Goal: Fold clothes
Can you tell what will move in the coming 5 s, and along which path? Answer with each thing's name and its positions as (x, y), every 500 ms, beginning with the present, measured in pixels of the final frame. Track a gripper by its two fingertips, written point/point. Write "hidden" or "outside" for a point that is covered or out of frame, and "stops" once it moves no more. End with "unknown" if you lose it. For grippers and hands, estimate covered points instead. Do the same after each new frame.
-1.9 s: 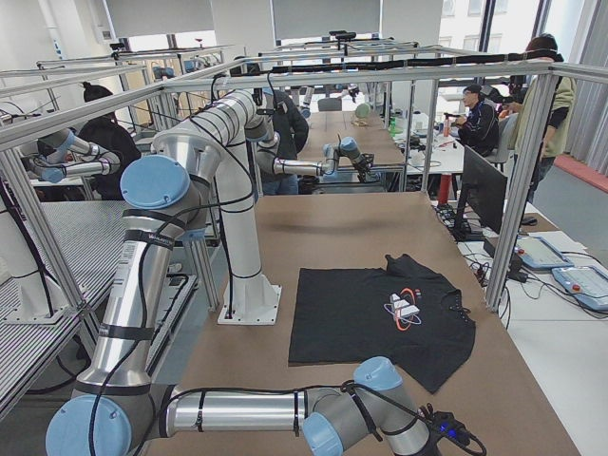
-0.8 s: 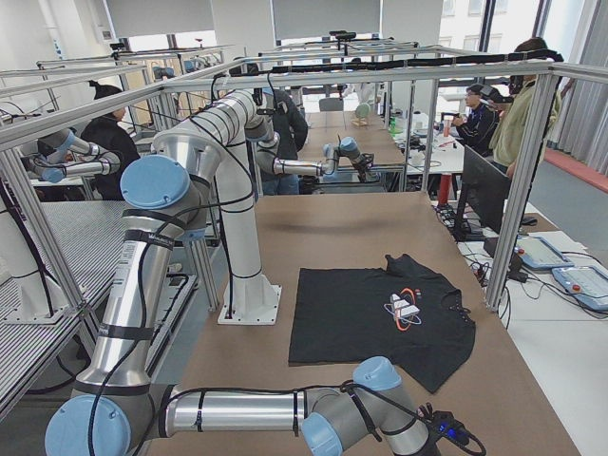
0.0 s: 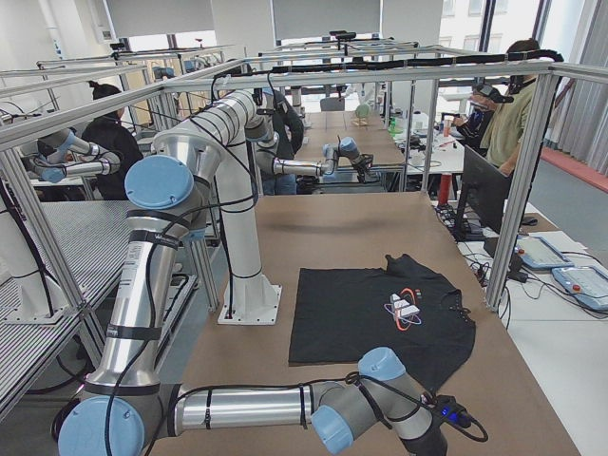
left gripper: (361, 182)/(364, 182) (361, 182)/(364, 182) (361, 182)/(364, 182) (362, 182)/(365, 182) (362, 182)/(365, 182) (363, 182)/(366, 182) (362, 182)/(365, 182) (362, 182)/(365, 182) (362, 182)/(365, 182) (368, 191)/(371, 191) (380, 208)/(383, 209)
right gripper: outside outside (440, 394)/(444, 392) (437, 395)/(440, 394) (433, 396)/(436, 395) (430, 390)/(433, 390) (430, 365)/(433, 365) (421, 344)/(424, 344) (415, 330)/(418, 330) stops

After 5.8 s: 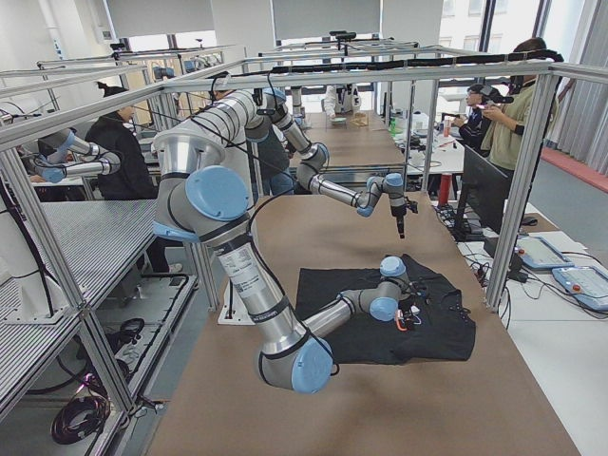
left gripper: (401, 237)/(403, 238) (402, 243)/(404, 245) (403, 249)/(405, 252) (403, 253)/(405, 255) (402, 255)/(404, 256) (402, 251)/(404, 252) (403, 248)/(405, 249) (402, 259)/(404, 259) (402, 269)/(404, 270) (406, 276)/(408, 278) (404, 278)/(407, 280)
right gripper: (409, 331)/(413, 329) (408, 331)/(412, 329) (407, 331)/(412, 329) (407, 331)/(411, 329) (407, 332)/(411, 330) (404, 333)/(409, 330) (401, 333)/(406, 331) (399, 333)/(405, 330) (398, 333)/(403, 330) (394, 332)/(400, 329) (382, 331)/(388, 329)

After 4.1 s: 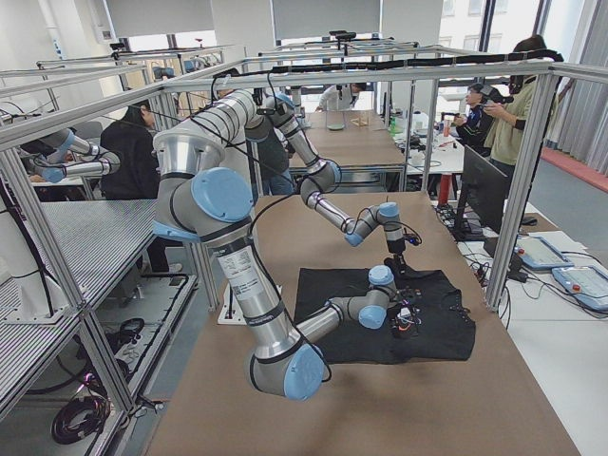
left gripper: (402, 273)/(404, 273) (408, 278)/(410, 280) (398, 275)/(400, 277) (376, 265)/(378, 267) (361, 260)/(363, 262) (353, 258)/(355, 260) (353, 259)/(354, 261) (352, 260)/(354, 262) (341, 262)/(343, 263) (315, 265)/(317, 266) (302, 267)/(304, 268)
right gripper: (397, 333)/(403, 330) (393, 332)/(399, 329) (373, 330)/(379, 329) (341, 328)/(348, 330) (308, 344)/(315, 348) (284, 361)/(291, 366) (285, 359)/(291, 362) (287, 357)/(291, 358) (287, 355)/(290, 355) stops

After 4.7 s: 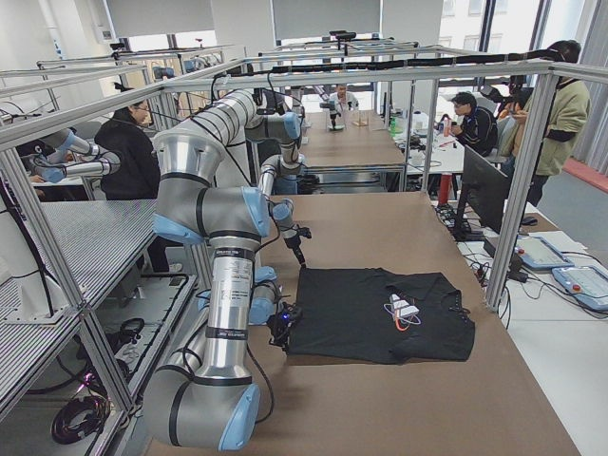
black printed T-shirt: (381, 315) (381, 315) (381, 315) (381, 315) (381, 315) (381, 315) (381, 314) (380, 313) (381, 313) (394, 314) (404, 314)
left gripper: (303, 266)/(305, 268) (301, 267)/(303, 268) (300, 268)/(302, 269) (299, 269)/(301, 269) (299, 268)/(301, 268) (299, 268)/(301, 268) (298, 267)/(300, 267) (299, 262)/(301, 262) (307, 257)/(309, 257) (348, 254)/(350, 254) (374, 246)/(376, 246)
right gripper: (285, 352)/(288, 352) (285, 353)/(288, 353) (286, 353)/(289, 353) (286, 352)/(289, 352) (286, 351)/(289, 351) (286, 351)/(289, 351) (286, 350)/(289, 350) (286, 346)/(289, 346) (295, 340)/(298, 340) (349, 332)/(352, 332) (385, 331)/(388, 331)

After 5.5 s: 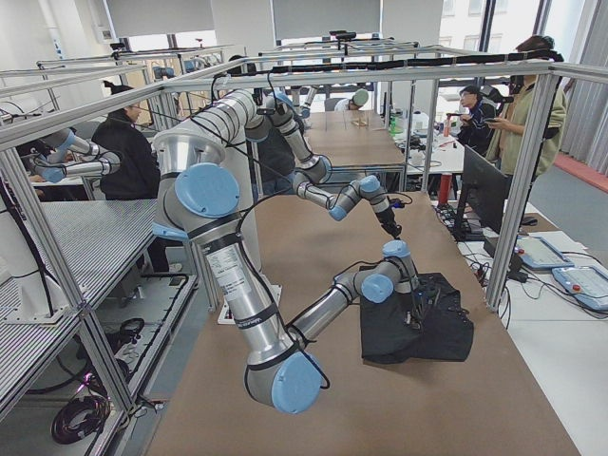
left gripper: (397, 239)/(399, 239) (404, 242)/(405, 242) (410, 244)/(412, 244) (416, 247)/(418, 247) (416, 247)/(421, 247) (415, 246)/(422, 248) (415, 246)/(424, 248) stops
right gripper: (418, 330)/(421, 330) (432, 333)/(435, 333) (446, 336)/(449, 336) (460, 339)/(462, 339) (458, 336)/(463, 337) (455, 333)/(463, 335) (443, 337)/(451, 340) (405, 350)/(414, 353) (383, 358)/(390, 361) (383, 360)/(388, 362) (382, 361)/(385, 361)

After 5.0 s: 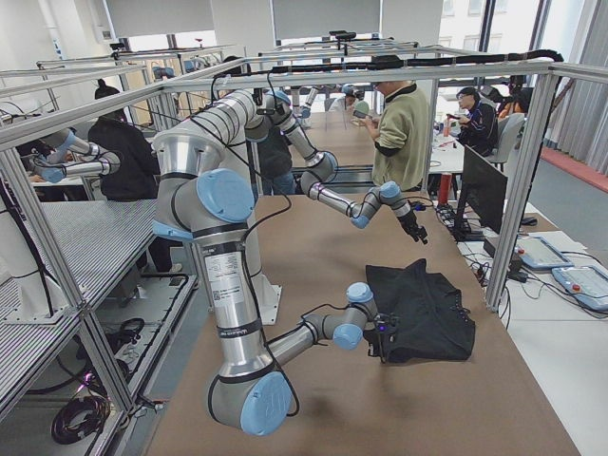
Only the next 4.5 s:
black printed T-shirt: (420, 313) (406, 315) (386, 318) (355, 322) (345, 324) (345, 324) (347, 324) (347, 324) (347, 324) (358, 319)
left gripper: (416, 241)/(426, 244) (416, 241)/(425, 244) (415, 242)/(424, 244) (414, 243)/(423, 245) (389, 253)/(397, 255) (360, 264)/(367, 266) (352, 267)/(359, 269) (351, 270)/(356, 271) (351, 272)/(354, 272) (381, 266)/(384, 266)
right gripper: (383, 362)/(386, 362) (357, 348)/(360, 348) (326, 336)/(329, 336) (286, 331)/(289, 331) (288, 331)/(291, 332) (306, 331)/(310, 334) (316, 331)/(320, 334) stops

